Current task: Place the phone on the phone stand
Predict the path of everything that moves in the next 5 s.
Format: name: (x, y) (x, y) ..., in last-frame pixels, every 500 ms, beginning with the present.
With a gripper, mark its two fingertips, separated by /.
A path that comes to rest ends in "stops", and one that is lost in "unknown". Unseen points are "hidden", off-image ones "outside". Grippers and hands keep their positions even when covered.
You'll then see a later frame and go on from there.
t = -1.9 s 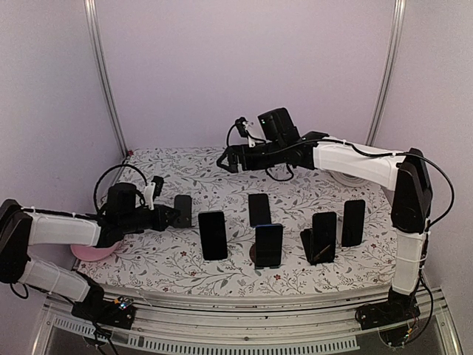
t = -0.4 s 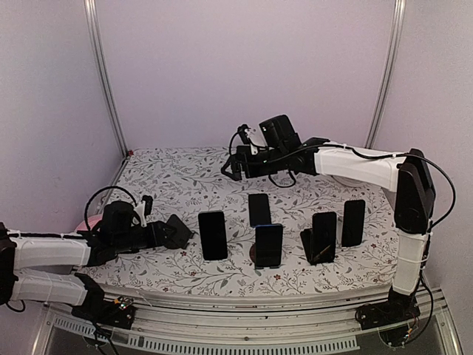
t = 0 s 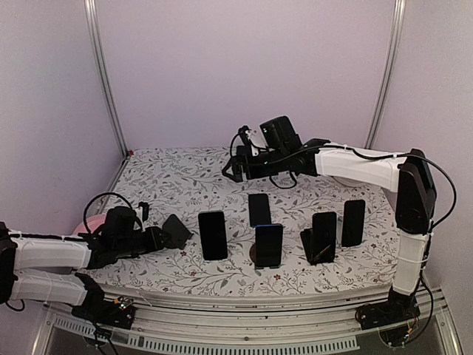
dark phone stand with round base: (176, 232) (166, 229) (163, 228) (163, 228) (163, 228) (163, 228) (170, 232) (175, 235) stops
robot's left gripper: (163, 238)/(170, 236) (151, 232)/(155, 230) (145, 229)/(158, 223) (143, 226)/(167, 217) (146, 222)/(172, 214) (152, 220)/(171, 217) (161, 221)/(179, 220) (167, 226)/(185, 226) (164, 228)/(190, 228) (160, 214)/(186, 212) (159, 204)/(185, 202)
robot's right gripper: (224, 172)/(247, 169) (225, 172)/(248, 168) (228, 169)/(252, 165) (237, 156)/(262, 154) (241, 155)/(266, 153) (250, 154)/(275, 155) (256, 167)/(280, 168) (252, 182)/(277, 182) (245, 193)/(270, 190) (246, 200)/(270, 196) (245, 201)/(267, 195)

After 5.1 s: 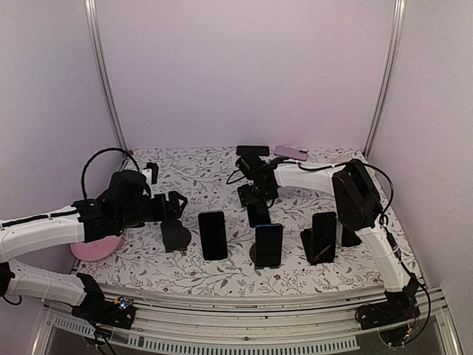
robot's left gripper: (161, 203)/(186, 200) (169, 186)/(191, 181) (170, 185)/(190, 180) (170, 185)/(191, 179) (171, 187)/(191, 181) (172, 187)/(191, 180) (173, 189)/(190, 179) (175, 190)/(192, 180) (175, 190)/(191, 180) (179, 191)/(194, 180) (183, 196)/(197, 185)
robot's right gripper: (245, 201)/(266, 196) (247, 197)/(261, 193) (240, 205)/(262, 193) (246, 210)/(264, 196) (249, 210)/(263, 196) (248, 212)/(261, 199) (245, 207)/(257, 197) (247, 210)/(266, 195) (249, 214)/(267, 200) (247, 214)/(260, 204) (244, 212)/(258, 201)

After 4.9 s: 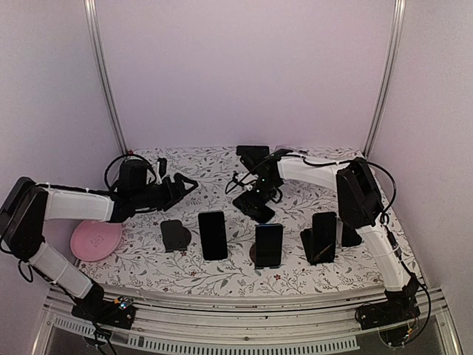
black phone with blue edge: (253, 208) (246, 202) (238, 193) (233, 187) (233, 187) (231, 184) (221, 165) (206, 159) (201, 166) (208, 173) (207, 171)
robot's left gripper: (183, 196)/(197, 184) (192, 195)/(204, 184) (203, 187)/(212, 179) (212, 185)/(219, 178) (222, 182)/(223, 180) (223, 180)/(224, 179) (208, 153)/(208, 152) (193, 148)/(194, 148) (188, 155)/(188, 155) (198, 163)/(198, 163) (197, 155)/(199, 158)
robot's right gripper: (245, 212)/(259, 202) (237, 208)/(251, 197) (227, 194)/(242, 183) (223, 191)/(238, 180) (223, 191)/(237, 180) (219, 187)/(239, 172) (222, 171)/(244, 156) (216, 163)/(235, 150) (219, 174)/(227, 165) (224, 183)/(224, 182) (221, 183)/(221, 182)

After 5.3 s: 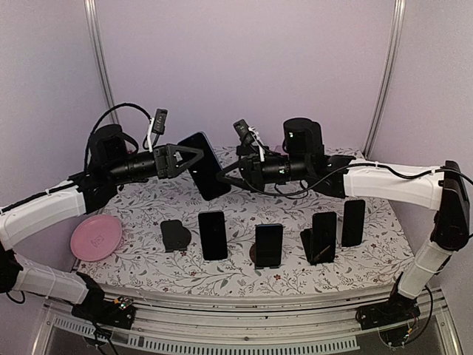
black phone with blue edge: (204, 166) (198, 160) (192, 157) (192, 159) (192, 158) (191, 162) (181, 167) (170, 186) (166, 203) (167, 213) (168, 220)
robot's left gripper: (195, 153)/(203, 153) (186, 148)/(201, 143) (187, 149)/(201, 142) (184, 148)/(198, 140) (184, 148)/(196, 141) (184, 150)/(196, 143) (173, 155)/(186, 147) (159, 175)/(175, 168) (156, 196)/(174, 190) (156, 204)/(177, 200) (155, 209)/(176, 206)
robot's right gripper: (217, 177)/(218, 176) (208, 165)/(209, 164) (202, 171)/(204, 169) (201, 170)/(203, 169) (200, 170)/(202, 169) (192, 174)/(207, 164) (194, 173)/(224, 156) (217, 159)/(248, 147) (232, 157)/(261, 149) stops

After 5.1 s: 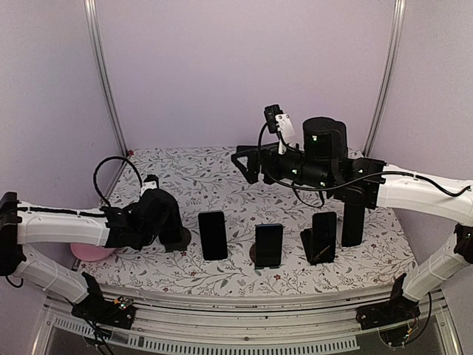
robot's left gripper: (155, 210)/(177, 207) (157, 213)/(179, 210) (159, 216)/(181, 213) (159, 216)/(181, 214) (160, 217)/(182, 215) (157, 218)/(184, 215) (155, 216)/(185, 212) (154, 208)/(184, 204) (154, 200)/(184, 196) (143, 185)/(170, 179) (118, 178)/(140, 166)
robot's right gripper: (233, 157)/(261, 149) (232, 157)/(260, 149) (232, 158)/(259, 150) (232, 159)/(259, 150) (232, 159)/(259, 151) (232, 159)/(259, 151) (232, 159)/(259, 151) (232, 159)/(260, 151) (246, 160)/(275, 152) (300, 147)/(328, 148) (370, 154)/(394, 165)

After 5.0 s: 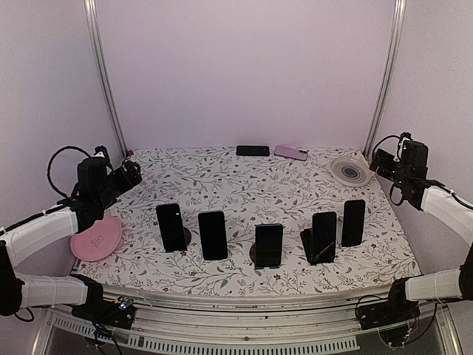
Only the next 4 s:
robot's left gripper: (118, 179)/(139, 166) (107, 192)/(128, 178) (97, 186)/(119, 173) (86, 193)/(109, 182) (92, 188)/(116, 181) (95, 184)/(120, 179) (98, 184)/(123, 180) stops
robot's right gripper: (373, 155)/(396, 166) (378, 180)/(400, 190) (378, 179)/(401, 189) (374, 179)/(397, 186) (366, 180)/(390, 184) stops

